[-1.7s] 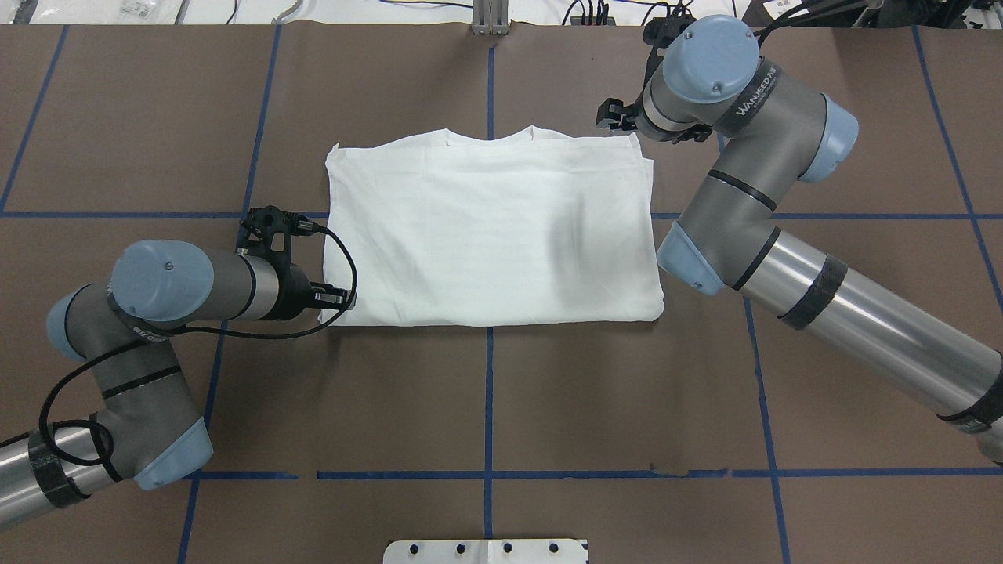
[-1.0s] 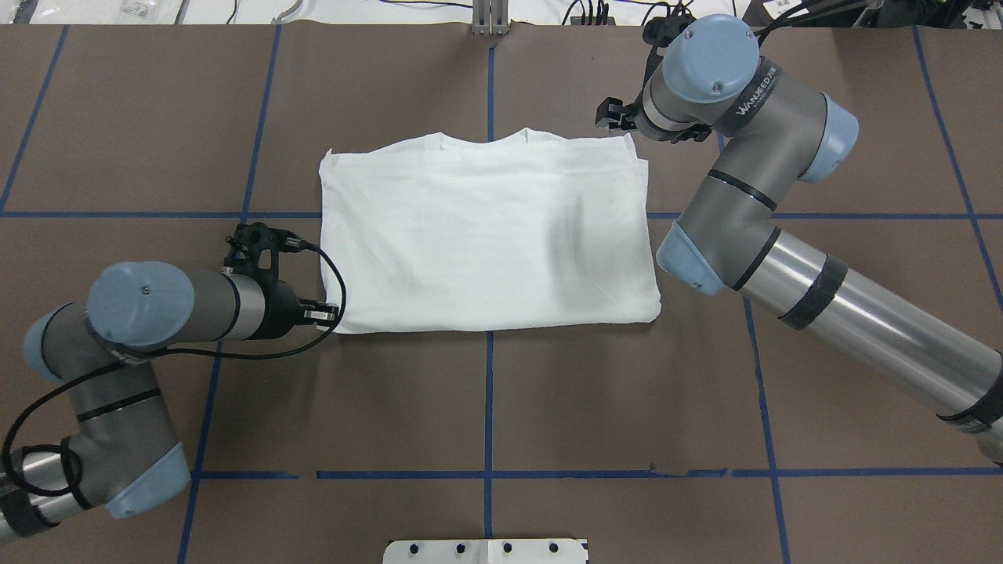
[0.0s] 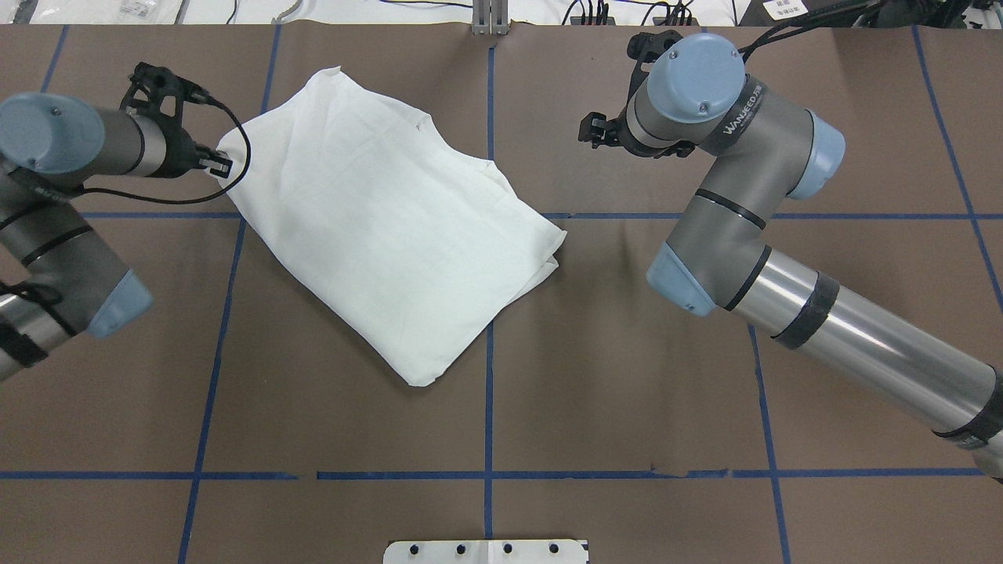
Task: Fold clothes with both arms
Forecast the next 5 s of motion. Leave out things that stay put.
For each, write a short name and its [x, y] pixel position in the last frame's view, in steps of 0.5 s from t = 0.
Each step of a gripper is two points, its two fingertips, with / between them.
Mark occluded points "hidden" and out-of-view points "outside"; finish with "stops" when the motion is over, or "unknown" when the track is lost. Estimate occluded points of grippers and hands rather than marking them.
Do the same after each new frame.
white T-shirt: [390, 224] [391, 208] [392, 202] [392, 202] [392, 202] [392, 202] [393, 203] [403, 208] [463, 246] [492, 269] [495, 271]
robot's left gripper: [225, 155]/[226, 155] [259, 101]/[261, 101] [234, 91]/[267, 105] [212, 93]/[262, 114] [210, 94]/[259, 115] [209, 94]/[259, 115] [205, 96]/[255, 117] [204, 97]/[254, 118] [206, 98]/[256, 120] [214, 102]/[263, 124] [252, 147]/[299, 160]
robot's right gripper: [596, 144]/[652, 152] [574, 158]/[630, 169] [520, 158]/[576, 172] [466, 161]/[517, 175] [473, 181]/[518, 191] [481, 193]/[519, 200] [488, 196]/[503, 198] [506, 204]/[509, 204] [563, 281]/[566, 281] [592, 306]/[601, 306] [572, 303]/[621, 308]

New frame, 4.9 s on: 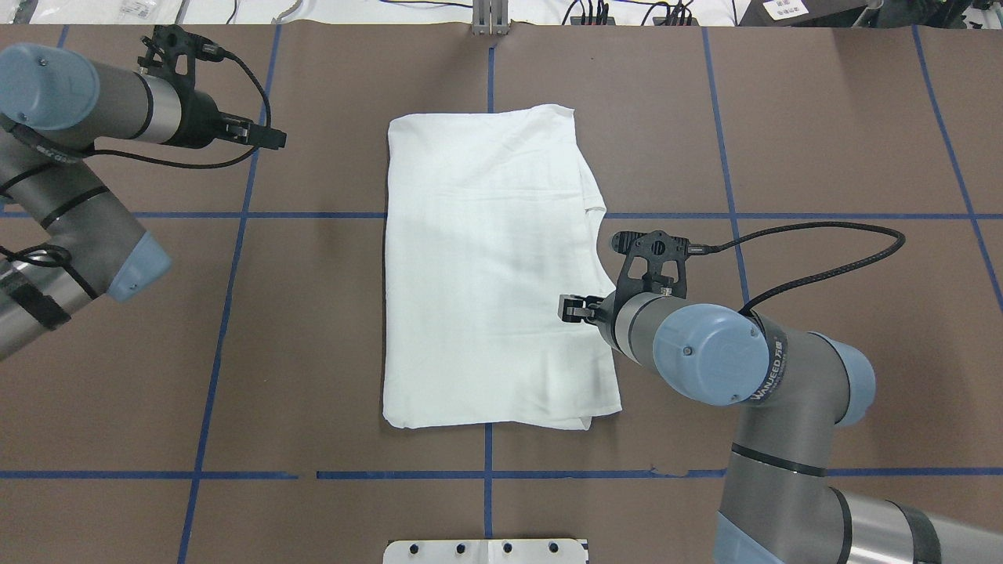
robot's left gripper: [237, 128]/[285, 143] [312, 248]/[359, 253] [368, 365]/[410, 364] [379, 394]/[415, 393] [393, 404]/[413, 403] [409, 411]/[410, 411] stops
robot's right gripper: [575, 303]/[615, 307] [590, 310]/[651, 317] [601, 314]/[661, 321] [601, 314]/[661, 320] [604, 314]/[664, 321] [605, 322]/[662, 343] [593, 363]/[642, 396] [568, 399]/[611, 433] [572, 400]/[612, 432] [571, 399]/[609, 429] [564, 399]/[600, 427]

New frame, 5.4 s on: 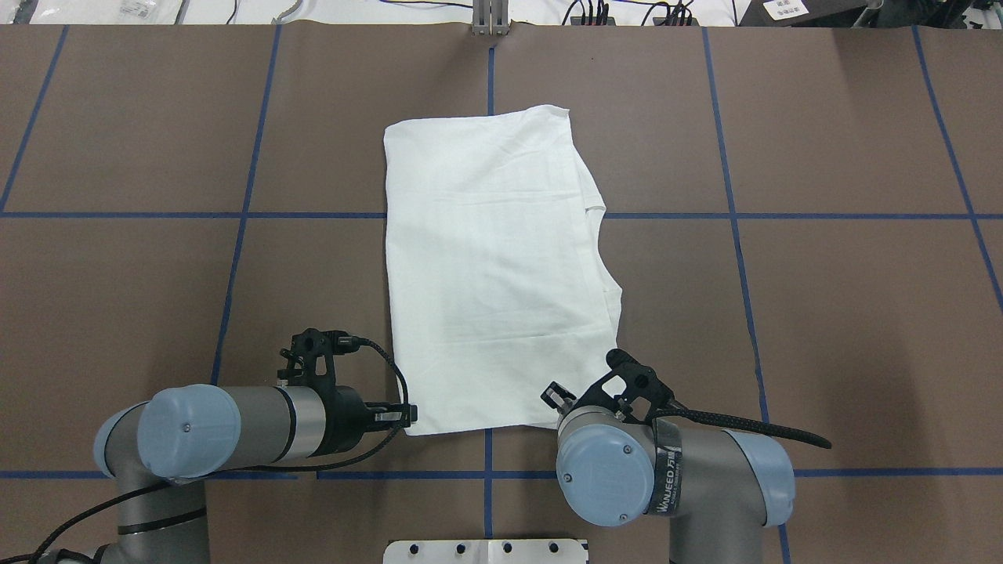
white T-shirt: [497, 273] [500, 291] [494, 338] [489, 352] [487, 337] [486, 325] [474, 305] [469, 294] stops
robot's left gripper: [414, 412]/[415, 412] [417, 417]/[418, 417] [401, 458]/[403, 458] [399, 422]/[400, 423] [385, 360]/[386, 360] [382, 298]/[383, 298] [371, 260]/[372, 260] [354, 235]/[373, 236] [339, 241]/[395, 248] [360, 276]/[413, 284] [339, 209]/[392, 212]
robot's right gripper: [577, 407]/[585, 414] [583, 400]/[585, 403] [624, 424]/[627, 427] [592, 371]/[596, 373] [545, 280]/[548, 282] [538, 238]/[541, 240] [534, 233]/[537, 234] [534, 228]/[543, 233] [512, 208]/[564, 231] stops

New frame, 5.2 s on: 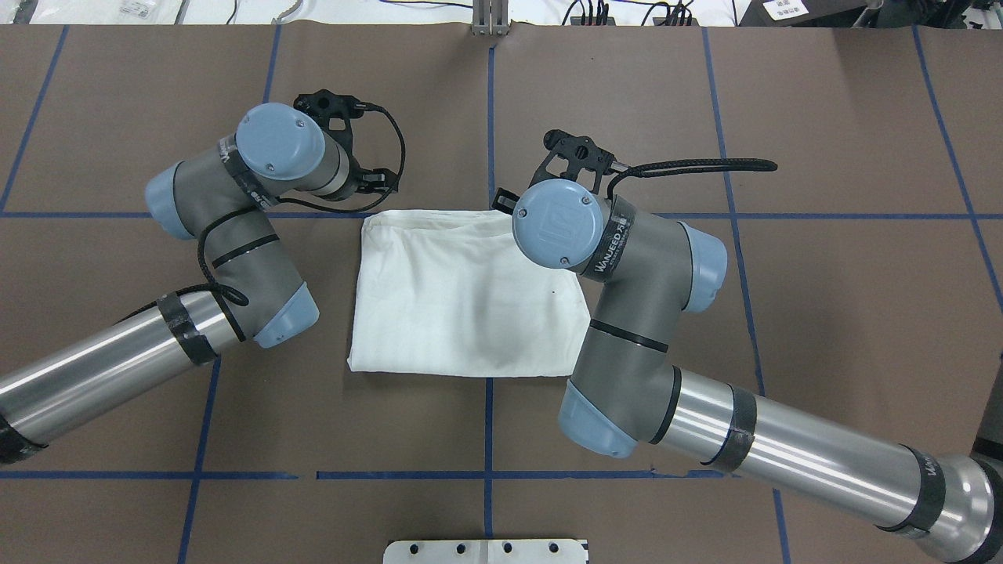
robot's left gripper: [331, 188]/[384, 190] [321, 153]/[375, 159] [260, 136]/[318, 153] [26, 97]/[83, 135] outside outside outside outside stops
robot's right gripper: [517, 207]/[571, 231] [524, 202]/[580, 222] [614, 164]/[675, 169] [850, 150]/[913, 138] outside outside outside outside outside outside outside

